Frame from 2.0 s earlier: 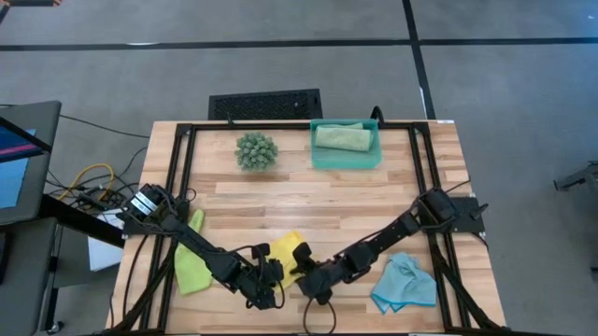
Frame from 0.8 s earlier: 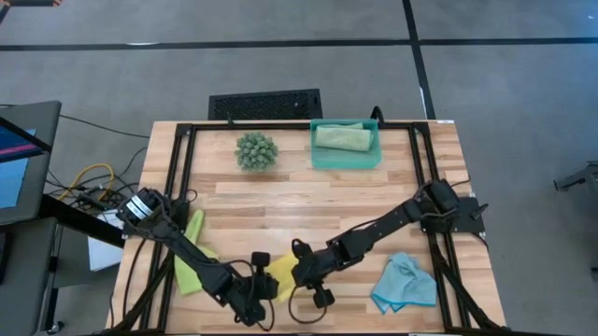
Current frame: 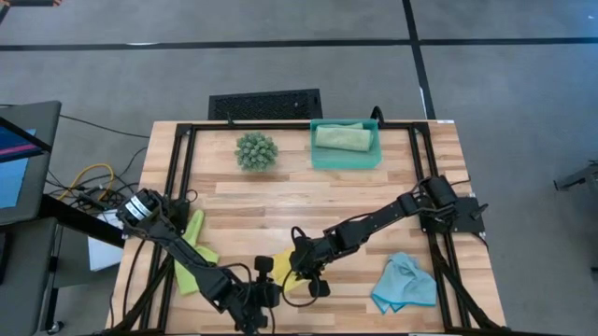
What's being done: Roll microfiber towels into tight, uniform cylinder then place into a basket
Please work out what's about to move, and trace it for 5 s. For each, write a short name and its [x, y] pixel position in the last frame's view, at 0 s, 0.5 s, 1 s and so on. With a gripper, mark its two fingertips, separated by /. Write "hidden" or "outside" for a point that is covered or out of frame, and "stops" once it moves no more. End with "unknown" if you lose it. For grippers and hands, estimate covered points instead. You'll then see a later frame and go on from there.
yellow microfiber towel: [285, 273] [285, 272] [286, 269] [285, 265] [285, 264] stops
robot's left gripper: [284, 288]/[284, 288] [280, 287]/[280, 287] [286, 291]/[286, 291] [283, 276]/[283, 276] [280, 274]/[280, 274] [280, 274]/[280, 274] [279, 277]/[279, 277] [284, 271]/[284, 271] [273, 270]/[273, 270] stops
robot's right gripper: [297, 280]/[296, 278] [297, 278]/[296, 277] [295, 273]/[294, 271] [297, 278]/[294, 269] [300, 274]/[297, 266] [301, 268]/[300, 263] [303, 261]/[302, 258] [300, 261]/[300, 258] [293, 258]/[293, 254] [296, 249]/[296, 242] [305, 242]/[305, 238]

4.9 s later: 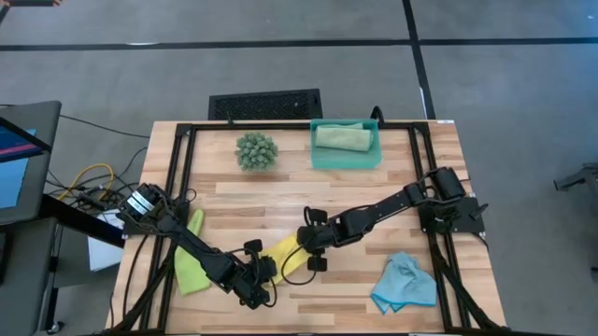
yellow microfiber towel: [283, 259] [283, 259] [283, 261] [284, 263] [290, 269] [301, 285] [302, 280] [305, 279] [303, 272] stops
robot's left gripper: [272, 270]/[272, 270] [272, 270]/[272, 270] [274, 272]/[274, 272] [274, 272]/[274, 272] [274, 271]/[274, 271] [275, 273]/[275, 273] [280, 280]/[280, 280] [281, 281]/[281, 281] [282, 280]/[282, 280] [292, 286]/[292, 286] [288, 280]/[288, 280]
robot's right gripper: [303, 246]/[304, 241] [306, 245]/[306, 241] [292, 275]/[285, 263] [290, 272]/[286, 265] [297, 276]/[295, 274] [311, 292]/[310, 291] [310, 284]/[310, 283] [311, 286]/[310, 284] [307, 275]/[307, 273] [307, 275]/[306, 273] [309, 282]/[305, 274]

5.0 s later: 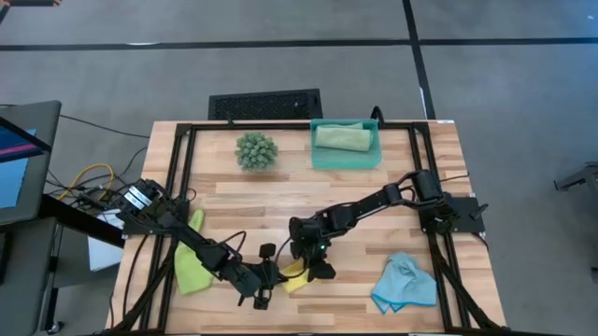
yellow microfiber towel: [302, 273] [303, 273] [307, 275] [314, 273] [312, 272] [311, 271] [311, 271] [313, 273] [314, 274] [321, 275] [330, 274]
robot's left gripper: [288, 280]/[288, 280] [286, 279]/[286, 279] [285, 278]/[285, 279] [287, 279]/[287, 279] [298, 273]/[298, 273] [296, 270]/[296, 270] [296, 271]/[296, 271] [298, 271]/[298, 271] [297, 274]/[297, 274] [299, 277]/[299, 277] [293, 274]/[293, 274]
robot's right gripper: [309, 282]/[305, 274] [311, 276]/[308, 268] [319, 275]/[316, 268] [334, 276]/[332, 269] [331, 270]/[329, 265] [331, 266]/[329, 261] [330, 262]/[328, 256] [327, 267]/[326, 262] [334, 270]/[332, 264] [346, 275]/[345, 269] [349, 264]/[348, 257]

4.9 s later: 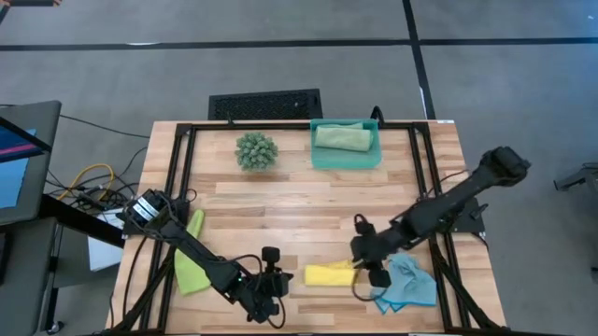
yellow microfiber towel: [330, 273] [330, 274] [331, 276] [332, 278] [331, 272] [332, 188] [339, 150] stops
robot's left gripper: [293, 275]/[293, 275] [293, 274]/[293, 274] [292, 276]/[292, 276] [292, 276]/[292, 276] [292, 277]/[292, 277] [292, 277]/[292, 277] [289, 265]/[289, 265] [292, 258]/[292, 258] [291, 262]/[291, 262] stops
robot's right gripper: [354, 268]/[353, 262] [329, 287]/[326, 275] [327, 283]/[326, 264] [329, 287]/[328, 270] [328, 276]/[328, 274] [330, 201]/[330, 198] [338, 149]/[338, 147] [333, 155]/[334, 151] [335, 152]/[337, 139] [336, 144]/[339, 136] [347, 208]/[347, 207]

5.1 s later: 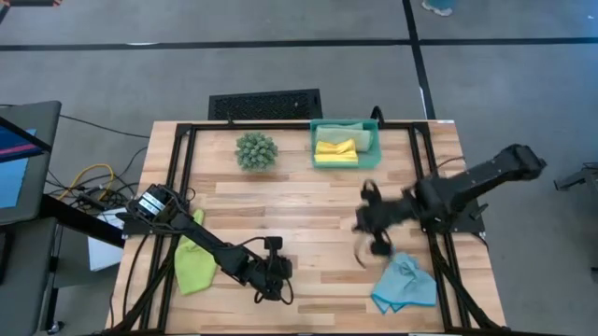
blue microfiber towel: [404, 284] [404, 284] [366, 267] [329, 250] [292, 232] [305, 237] stops
robot's left gripper: [290, 266]/[290, 266] [293, 271]/[293, 271] [294, 275]/[294, 275] [293, 271]/[293, 271] [275, 267]/[275, 267] [280, 269]/[280, 269] [297, 269]/[297, 270] [315, 265]/[313, 273] [301, 257]/[300, 264] [265, 258]/[263, 264] [258, 245]/[257, 250]
robot's right gripper: [352, 228]/[352, 228] [363, 293]/[361, 286] [376, 297]/[372, 284] [350, 276]/[349, 275] [343, 242]/[343, 241] [352, 256]/[352, 250] [367, 274]/[365, 261] [363, 271]/[362, 263] [363, 273]/[362, 266] [366, 276]/[365, 268] [369, 289]/[368, 281]

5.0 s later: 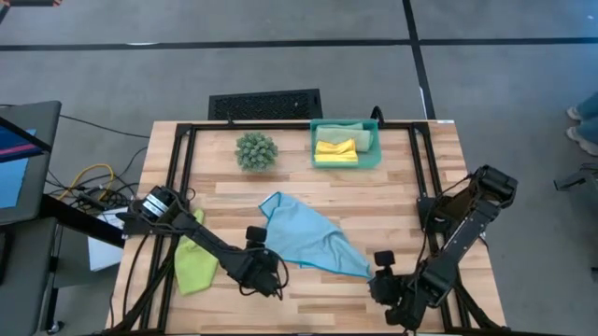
blue microfiber towel: [308, 239] [308, 239] [308, 238] [308, 238] [308, 238] [308, 238] [309, 239] [311, 253] [300, 262] [296, 257] [303, 231]
robot's left gripper: [258, 245]/[257, 250] [259, 241]/[259, 241] [268, 247]/[268, 247] [259, 247]/[256, 255] [256, 245]/[255, 248] [261, 247]/[261, 247] [263, 241]/[263, 241] [270, 246]/[270, 246] [268, 253]/[268, 253] [299, 215]/[299, 215] [299, 168]/[299, 168]
robot's right gripper: [369, 289]/[368, 281] [367, 292]/[361, 278] [365, 292]/[360, 278] [366, 293]/[362, 280] [365, 293]/[361, 280] [368, 275]/[365, 264] [369, 274]/[369, 273] [369, 283]/[369, 283] [387, 287]/[387, 287] [358, 285]/[357, 274] [322, 289]/[318, 275]

